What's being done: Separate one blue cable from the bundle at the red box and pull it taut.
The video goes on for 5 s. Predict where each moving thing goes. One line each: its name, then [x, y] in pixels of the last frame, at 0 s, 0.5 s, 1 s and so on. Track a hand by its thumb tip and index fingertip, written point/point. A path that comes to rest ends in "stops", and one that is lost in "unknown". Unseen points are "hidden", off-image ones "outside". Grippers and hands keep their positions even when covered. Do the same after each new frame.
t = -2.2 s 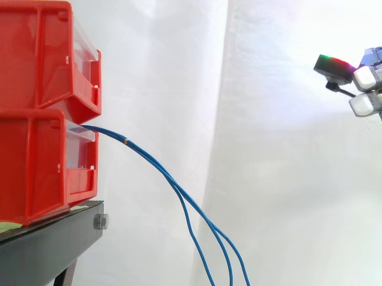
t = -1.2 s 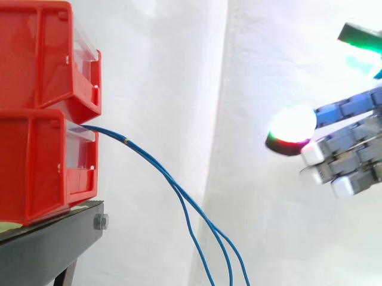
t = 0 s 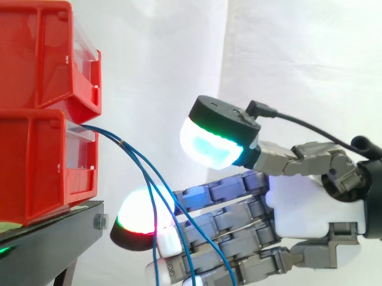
blue cable with tape mark: [149, 186] [166, 185] [167, 185] [167, 185] [169, 185] [168, 185] [167, 185] [167, 185] [170, 184] [173, 183] [174, 183]
blue cable: [171, 193] [182, 190] [180, 189] [181, 189] [181, 189] [181, 189] [180, 189] [180, 189] [184, 188] stops
blue cable: [157, 189] [177, 187] [176, 187] [177, 187] [178, 187] [177, 187] [176, 187] [176, 187] [180, 185] stops
five-fingered robot hand: [188, 147]/[131, 199] [165, 151]/[110, 202] [160, 127]/[109, 176] [153, 118]/[107, 157] [149, 114]/[106, 154] [151, 126]/[115, 158] [153, 139]/[124, 162] [155, 147]/[132, 165] [154, 143]/[132, 157] [154, 144]/[134, 154] [156, 142]/[136, 154]

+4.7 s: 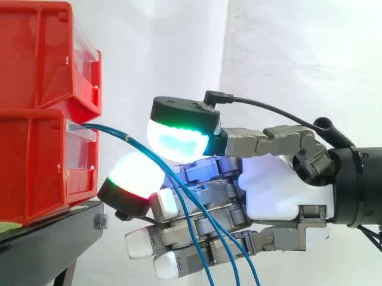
blue cable with tape mark: [173, 183] [174, 183] [174, 184] [186, 178] [199, 172] [198, 170] [195, 168] [194, 168] [195, 166] [208, 162] [202, 166]
blue cable: [184, 187] [186, 187] [184, 187] [200, 178] [216, 169] [211, 169] [203, 171] [202, 168] [201, 166] [226, 160] [219, 162]
blue cable: [181, 184] [181, 185] [180, 185] [191, 180] [201, 174] [202, 172] [200, 170] [199, 169] [200, 168] [214, 166] [209, 170]
five-fingered robot hand: [156, 148]/[137, 155] [157, 138]/[135, 154] [155, 151]/[135, 151] [154, 139]/[142, 145] [154, 127]/[148, 139] [157, 129]/[149, 136] [161, 131]/[149, 133] [158, 124]/[150, 131] [158, 121]/[151, 129] [159, 108]/[157, 128] [156, 113]/[159, 128]

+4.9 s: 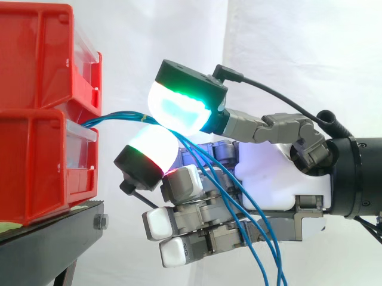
blue cable with tape mark: [201, 166] [208, 163] [213, 161] [210, 164] [203, 166] [203, 165] [206, 164] [200, 166] [205, 164] [209, 164] [208, 165]
blue cable: [217, 163] [226, 160] [233, 157] [229, 157] [221, 161] [219, 161] [220, 159] [210, 162] [212, 162] [222, 160] [229, 158]
blue cable: [208, 171] [215, 167] [219, 164] [214, 169] [208, 173] [208, 170] [211, 166] [205, 167] [210, 166] [214, 167] [213, 169]
five-fingered robot hand: [156, 115]/[159, 128] [159, 106]/[161, 127] [160, 102]/[163, 126] [156, 110]/[164, 127] [157, 113]/[163, 129] [157, 111]/[161, 126] [156, 109]/[157, 122] [156, 113]/[157, 126] [162, 116]/[160, 127] [161, 115]/[163, 128] [155, 111]/[165, 128]

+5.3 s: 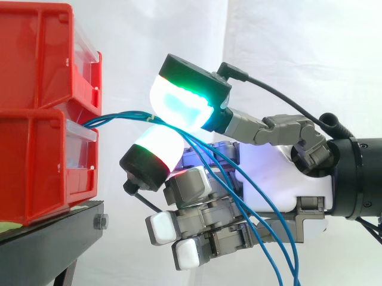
blue cable with tape mark: [207, 165] [215, 164] [213, 164] [213, 164] [215, 163] [217, 162] [216, 162] [214, 163] [212, 163] [209, 164] [206, 165]
blue cable: [227, 160] [199, 168] [185, 171] [188, 169] [184, 171] [178, 172] [175, 174] [172, 175] [169, 177] stops
blue cable: [211, 170] [198, 168] [211, 162] [215, 162] [201, 165] [207, 165] [208, 166] [207, 166] stops
five-fingered robot hand: [156, 109]/[166, 128] [169, 126]/[166, 129] [168, 122]/[166, 128] [159, 113]/[165, 127] [164, 121]/[165, 128] [159, 110]/[167, 130] [159, 105]/[166, 131] [160, 103]/[166, 131] [162, 100]/[165, 132] [159, 106]/[163, 133] [155, 114]/[161, 134]

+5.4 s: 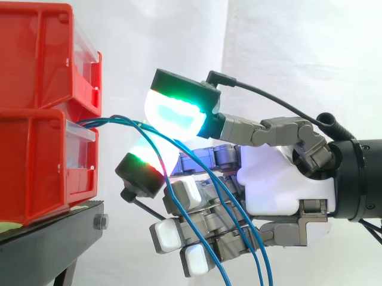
blue cable with tape mark: [203, 166] [207, 165] [211, 163] [216, 159] [213, 165] [213, 165] [213, 164] [214, 164] [211, 164] [214, 164] [217, 162]
blue cable: [205, 167] [198, 169] [197, 170] [209, 168] [194, 172] [197, 170] [196, 170] [197, 172] [198, 169] [198, 171] [189, 176]
five-fingered robot hand: [152, 121]/[160, 134] [158, 125]/[163, 135] [162, 126]/[166, 135] [160, 120]/[170, 133] [170, 137]/[169, 139] [167, 127]/[169, 138] [164, 123]/[169, 137] [167, 119]/[168, 135] [160, 118]/[167, 133] [164, 126]/[171, 138] [165, 124]/[172, 135]

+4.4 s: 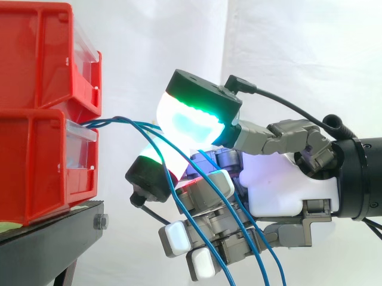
blue cable with tape mark: [214, 164] [216, 163] [219, 162] [217, 162] [211, 164] [210, 164] [210, 164] [219, 163] [229, 162] [245, 155] [252, 149]
blue cable: [169, 180] [164, 180] [159, 180] [156, 180] [154, 181] [152, 181] [155, 180] [157, 181] [158, 183] [167, 183] [178, 182]
blue cable: [199, 170] [191, 175] [182, 180] [173, 185] [165, 187] [161, 186] [163, 185] [153, 186] [142, 187] [138, 187] [144, 187]
five-fingered robot hand: [164, 126]/[171, 138] [164, 124]/[172, 136] [165, 122]/[173, 133] [165, 119]/[172, 133] [162, 115]/[167, 135] [158, 114]/[164, 133] [156, 120]/[166, 132] [163, 121]/[175, 133] [169, 122]/[184, 134] [192, 127]/[208, 139] [247, 139]/[262, 150]

